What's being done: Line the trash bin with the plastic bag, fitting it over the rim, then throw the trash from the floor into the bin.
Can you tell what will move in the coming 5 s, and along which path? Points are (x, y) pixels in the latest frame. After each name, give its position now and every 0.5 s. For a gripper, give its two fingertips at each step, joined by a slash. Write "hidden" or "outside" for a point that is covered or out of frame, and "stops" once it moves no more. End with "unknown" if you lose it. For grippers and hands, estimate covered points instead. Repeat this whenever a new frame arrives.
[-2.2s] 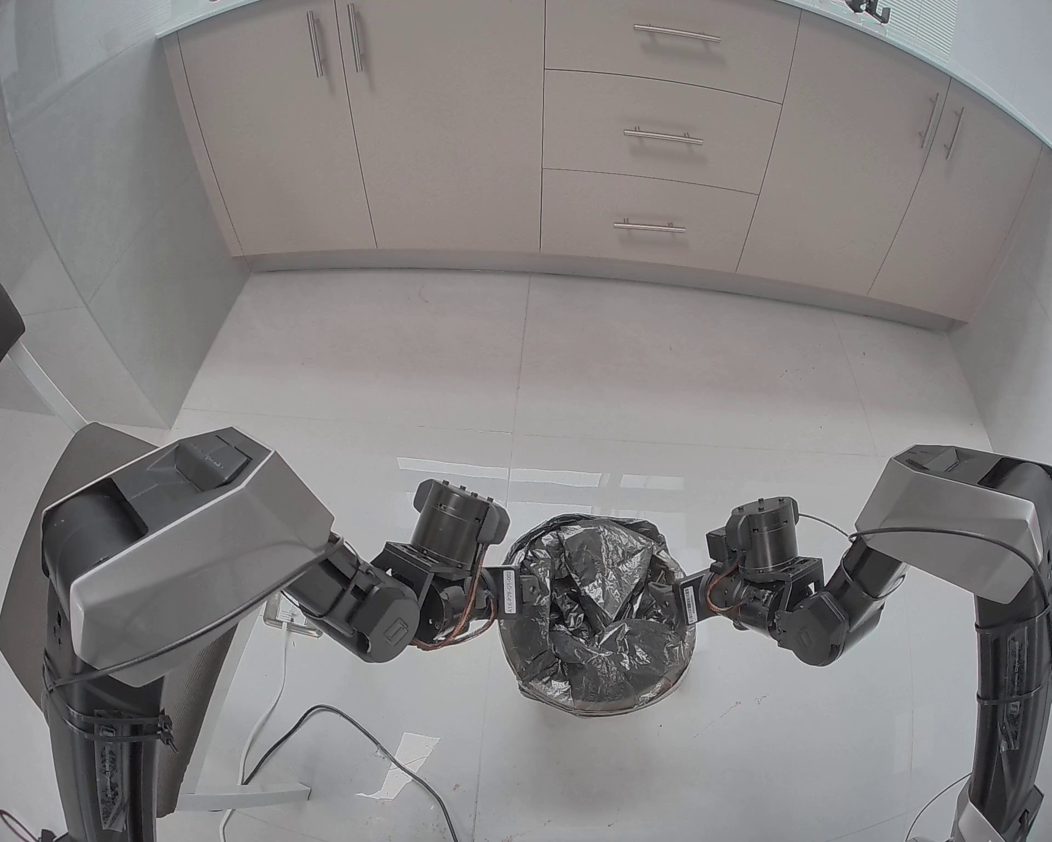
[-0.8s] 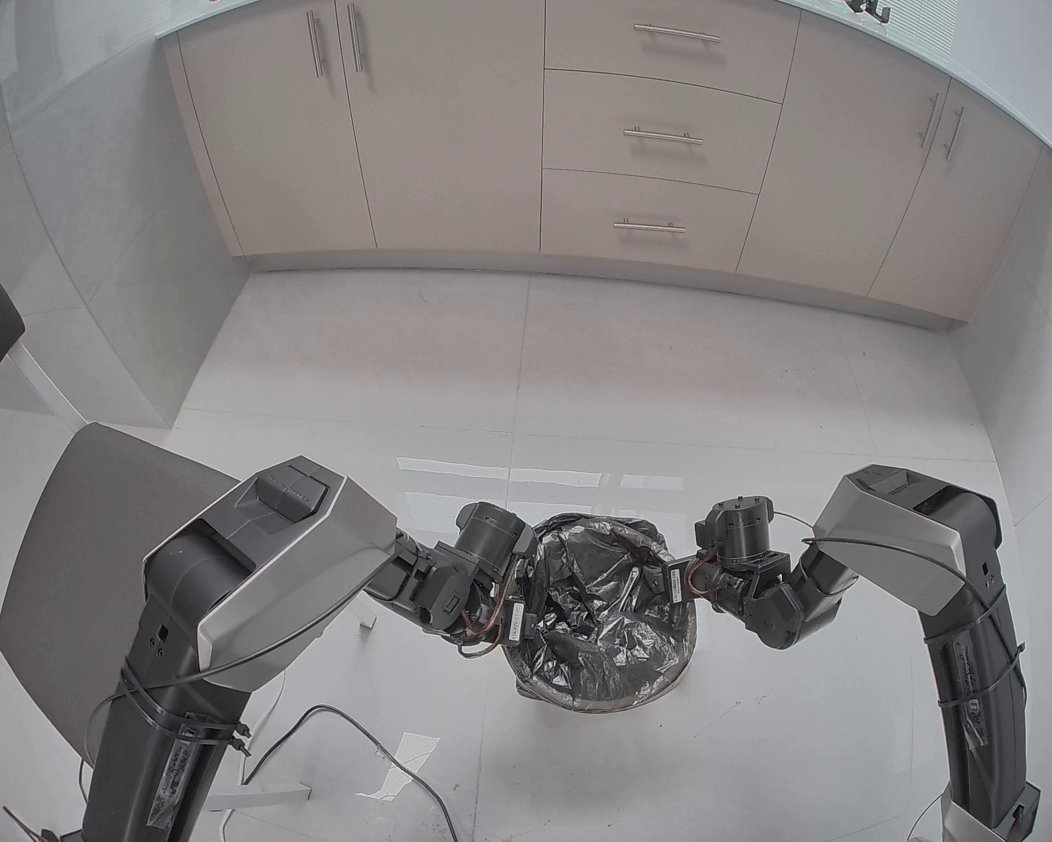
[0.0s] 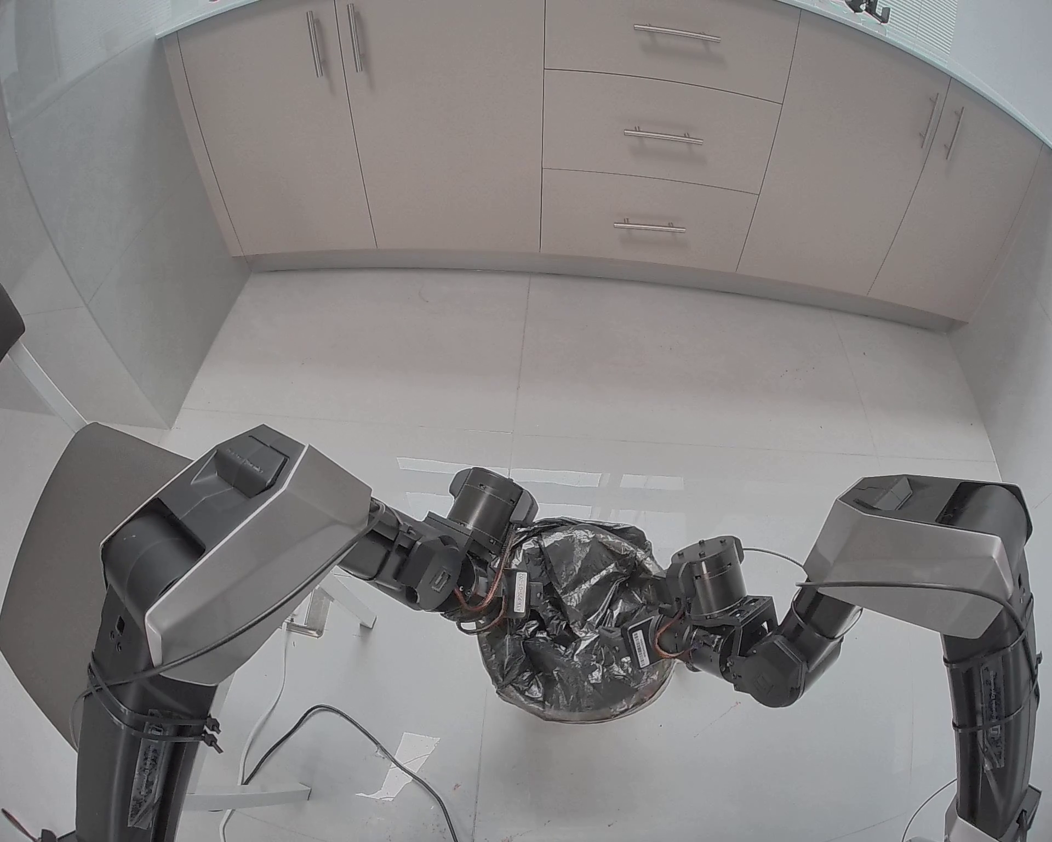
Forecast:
robot's left gripper: (452, 599)/(530, 604) (451, 596)/(530, 601) (448, 594)/(527, 598) (450, 594)/(528, 598) (450, 595)/(528, 599) (451, 589)/(530, 593) (442, 522)/(532, 521) (248, 390)/(355, 363) outside/(25, 440) outside/(52, 698) (1, 691)/(74, 713)
robot's right gripper: (608, 628)/(677, 597) (597, 637)/(668, 602) (574, 663)/(643, 626) (582, 654)/(648, 621) (557, 630)/(627, 602) (547, 596)/(616, 572) (556, 594)/(623, 573) (548, 592)/(619, 570) (572, 516)/(662, 490) (703, 380)/(789, 378) (744, 342)/(818, 349)

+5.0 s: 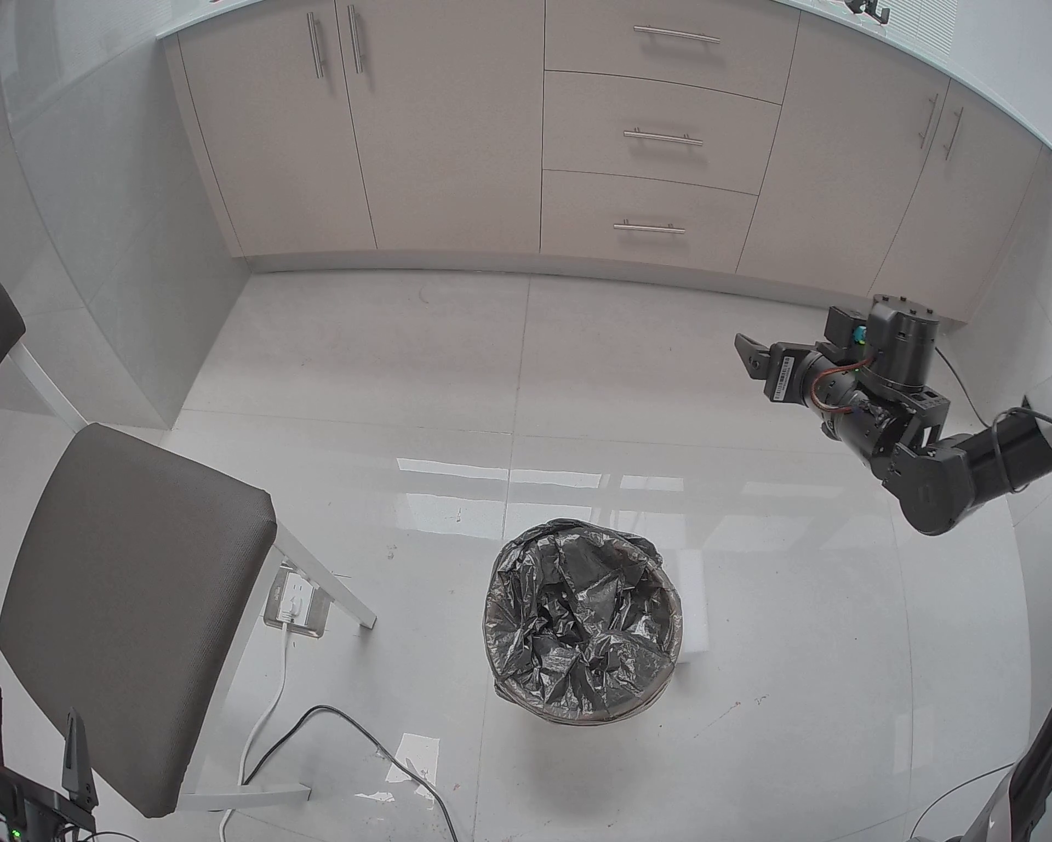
white foam block: (674, 607) (674, 607) (674, 607) (674, 607) (674, 607) (674, 607) (677, 607) (682, 604) (684, 587) (693, 529) (702, 470)
robot's left gripper: (1, 691)/(74, 713) (15, 694)/(88, 721) (14, 696)/(83, 718) (9, 697)/(77, 714) (8, 697)/(76, 713) (8, 697)/(75, 712) (7, 697)/(73, 711) (8, 697)/(73, 711) (8, 697)/(73, 710) (6, 698)/(70, 709) (32, 702)/(106, 733)
robot's right gripper: (744, 342)/(818, 349) (712, 385)/(780, 385) (691, 406)/(755, 401) (680, 573)/(736, 554) (692, 666)/(744, 641) (690, 670)/(742, 646) (682, 651)/(737, 629) (698, 630)/(722, 621) (708, 617)/(724, 610) (736, 543)/(754, 536) (712, 506)/(732, 495)

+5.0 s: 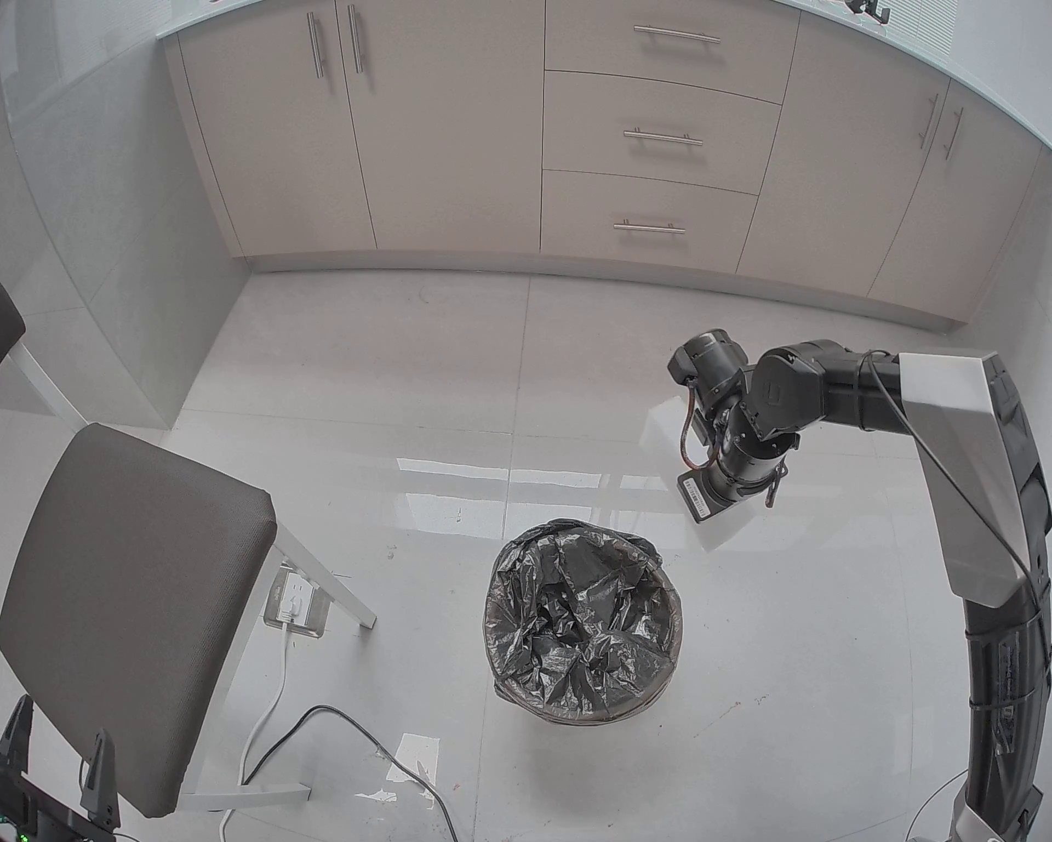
white foam block: (702, 470) (657, 536) (610, 596) (598, 607) (597, 610) (599, 615) (602, 620) (602, 620) (605, 617) (614, 604) (618, 599)
robot's right gripper: (712, 506)/(732, 495) (652, 555)/(673, 536) (643, 627)/(662, 604) (619, 639)/(637, 619) (625, 637)/(642, 617) (603, 656)/(654, 600) (582, 637)/(647, 572) (578, 591)/(651, 533) (619, 543)/(622, 541) (625, 576)/(628, 574) (618, 577)/(621, 576)

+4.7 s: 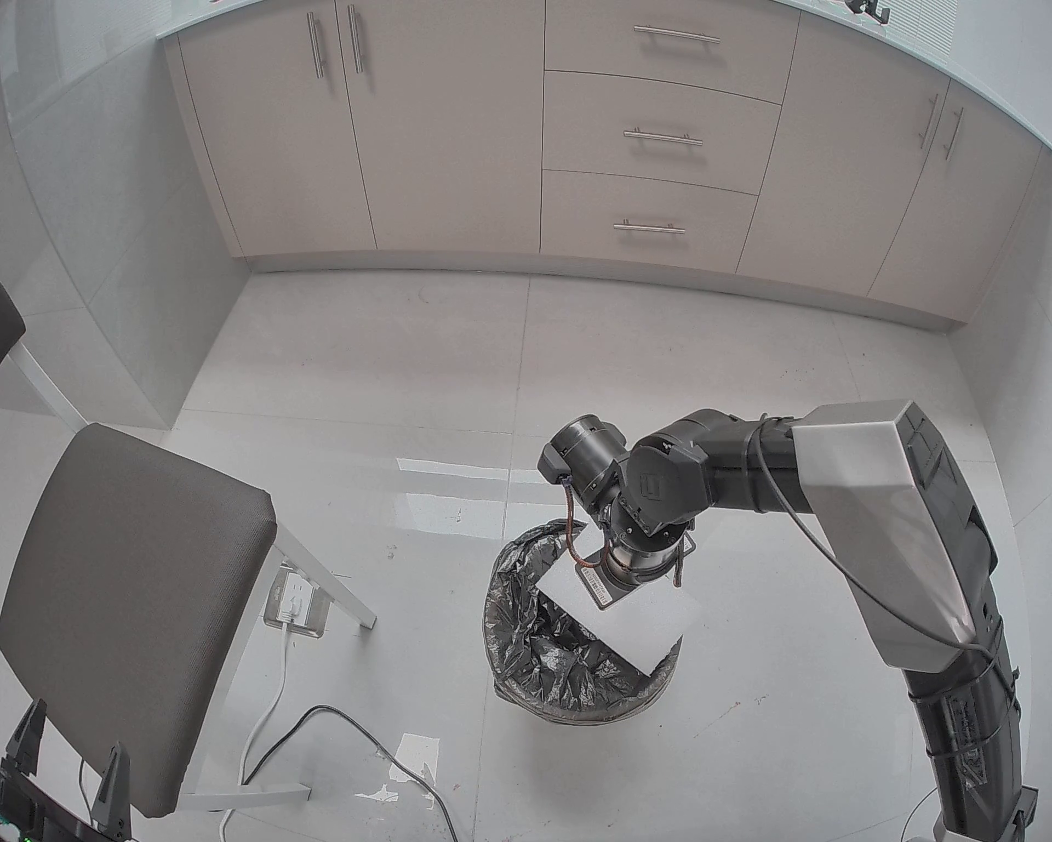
white foam block: (618, 599) (618, 600) (621, 607) (621, 608) (620, 607) (620, 607) (618, 614) (610, 632) (606, 644) stops
robot's right gripper: (631, 576)/(634, 575) (613, 579)/(616, 577) (603, 598)/(606, 596) (584, 601)/(587, 599) (621, 540)/(624, 538) (634, 546)/(637, 545) (623, 566)/(626, 564) (607, 588)/(610, 586) (598, 598)/(601, 596) (600, 602)/(603, 601) (590, 586)/(593, 584)

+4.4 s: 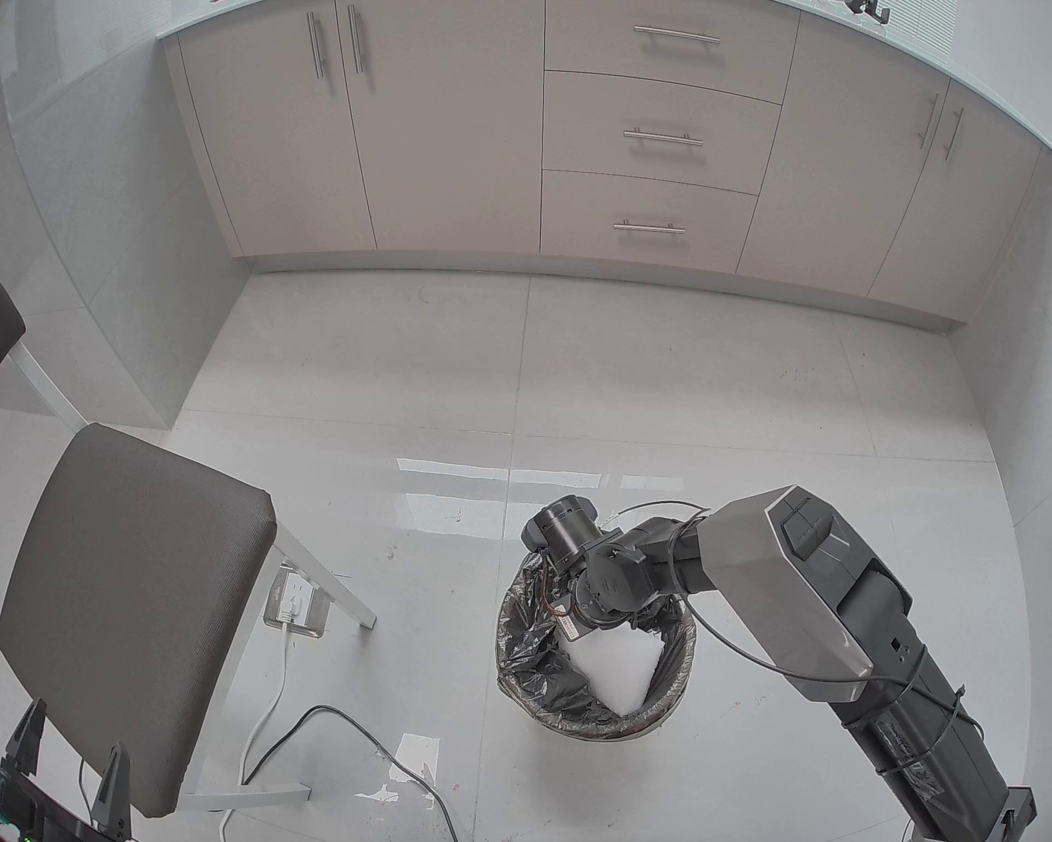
robot's right gripper: (599, 604)/(602, 603) (590, 581)/(593, 580) (589, 600)/(592, 598) (599, 627)/(602, 626) (608, 630)/(610, 628) (611, 637)/(613, 636) (614, 633)/(617, 631) (615, 585)/(618, 584) (655, 538)/(658, 537) (802, 430)/(806, 427) outside

